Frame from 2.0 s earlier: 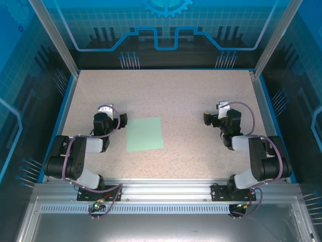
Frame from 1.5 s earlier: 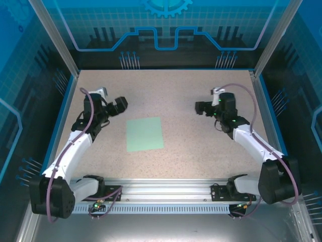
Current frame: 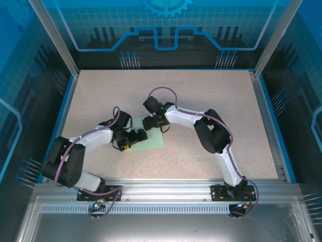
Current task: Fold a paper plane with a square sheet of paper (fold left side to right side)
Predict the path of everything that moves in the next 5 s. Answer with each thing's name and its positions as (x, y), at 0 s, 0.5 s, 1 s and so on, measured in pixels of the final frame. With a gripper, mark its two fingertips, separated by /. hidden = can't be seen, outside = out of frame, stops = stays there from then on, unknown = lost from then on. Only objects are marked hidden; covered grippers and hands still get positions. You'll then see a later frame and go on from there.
light green paper sheet: (144, 134) (145, 134) (150, 130) (169, 113) (171, 110) (173, 112) (172, 123) (170, 127) (172, 127) stops
robot's left gripper: (130, 146)/(145, 140) (131, 145)/(145, 138) (129, 133)/(143, 126) (134, 118)/(147, 117) (151, 105)/(160, 108) (159, 109)/(159, 109) (158, 124)/(158, 124) (155, 126)/(156, 126) (161, 124)/(168, 122) (167, 125)/(174, 123) (170, 124)/(173, 123)
robot's right gripper: (147, 127)/(159, 124) (148, 131)/(152, 129) (154, 133)/(155, 133) (178, 113)/(179, 113) (181, 112)/(182, 111) (182, 112)/(186, 110) (191, 114)/(202, 115) (178, 124)/(183, 125) (177, 125)/(182, 126) (178, 122)/(183, 125) (174, 118)/(178, 120)

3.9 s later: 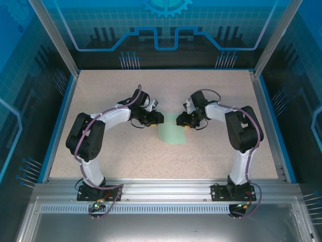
robot's left gripper: (159, 124)/(164, 123) (167, 126)/(174, 124) (170, 124)/(173, 123) (169, 124)/(173, 123) (160, 126)/(169, 124) (165, 126)/(173, 124) (166, 128)/(172, 127) stops
robot's right gripper: (177, 125)/(182, 126) (178, 124)/(183, 126) (175, 117)/(180, 119) (175, 121)/(175, 121) (181, 123)/(181, 123) (182, 125)/(182, 125) (181, 124)/(185, 125) (189, 122)/(195, 124) (189, 123)/(195, 125) (187, 123)/(189, 124) (181, 128)/(183, 129)

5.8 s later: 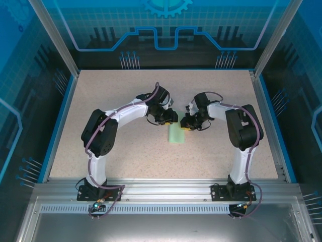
robot's left gripper: (172, 124)/(176, 123) (171, 130)/(175, 129) (167, 133)/(172, 132) (166, 134)/(170, 133) (169, 137)/(174, 136) (168, 144)/(172, 143) (167, 147)/(171, 146) (171, 142)/(176, 142) (171, 146)/(175, 146) (174, 135)/(180, 134) (173, 138)/(178, 136)

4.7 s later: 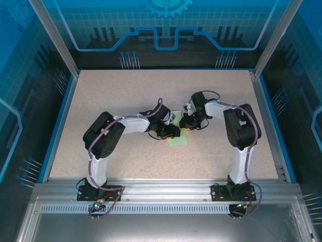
robot's left gripper: (173, 137)/(179, 136) (173, 138)/(178, 136) (173, 138)/(178, 137) (173, 137)/(179, 136) (173, 134)/(179, 132) (169, 129)/(175, 127) (168, 122)/(174, 120) (169, 117)/(175, 114) (172, 113)/(178, 110) (173, 109)/(179, 105) (159, 108)/(167, 104)
robot's right gripper: (180, 129)/(182, 129) (182, 120)/(185, 121) (182, 137)/(183, 138) (183, 139)/(183, 140) (183, 140)/(183, 140) (183, 140)/(183, 140) (182, 139)/(183, 139) (182, 138)/(182, 138) (182, 138)/(182, 138) (181, 138)/(182, 138) (182, 131)/(187, 132)

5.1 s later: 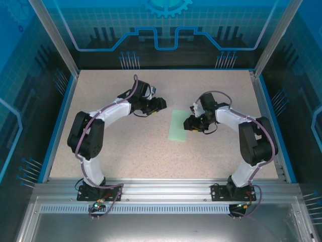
robot's left gripper: (158, 111)/(166, 107) (166, 130)/(173, 128) (168, 133)/(174, 131) (169, 135)/(175, 133) (169, 135)/(175, 133) (169, 135)/(175, 134) (169, 135)/(175, 134) (169, 135)/(175, 134) (169, 135)/(175, 134) (169, 135)/(175, 134) (170, 133)/(178, 133)
robot's right gripper: (184, 129)/(190, 130) (185, 120)/(192, 122) (185, 121)/(192, 123) (185, 121)/(192, 123) (184, 123)/(191, 126) (182, 128)/(189, 132) (180, 129)/(187, 133) (181, 130)/(188, 133) (180, 130)/(187, 134) (178, 128)/(184, 131) (178, 126)/(185, 130)

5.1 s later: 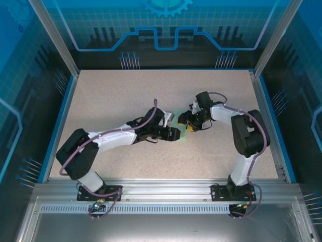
robot's left gripper: (171, 134)/(180, 135) (176, 134)/(186, 140) (177, 132)/(186, 139) (179, 134)/(182, 137) (180, 135)/(180, 136) (177, 133)/(178, 134) (175, 132)/(176, 133) (172, 131)/(174, 131) (172, 128)/(173, 129) stops
robot's right gripper: (178, 124)/(185, 128) (177, 120)/(183, 125) (177, 120)/(183, 125) (177, 121)/(183, 125) (179, 117)/(186, 122) (192, 111)/(199, 116) (186, 135)/(187, 135) (184, 139)/(185, 139) stops

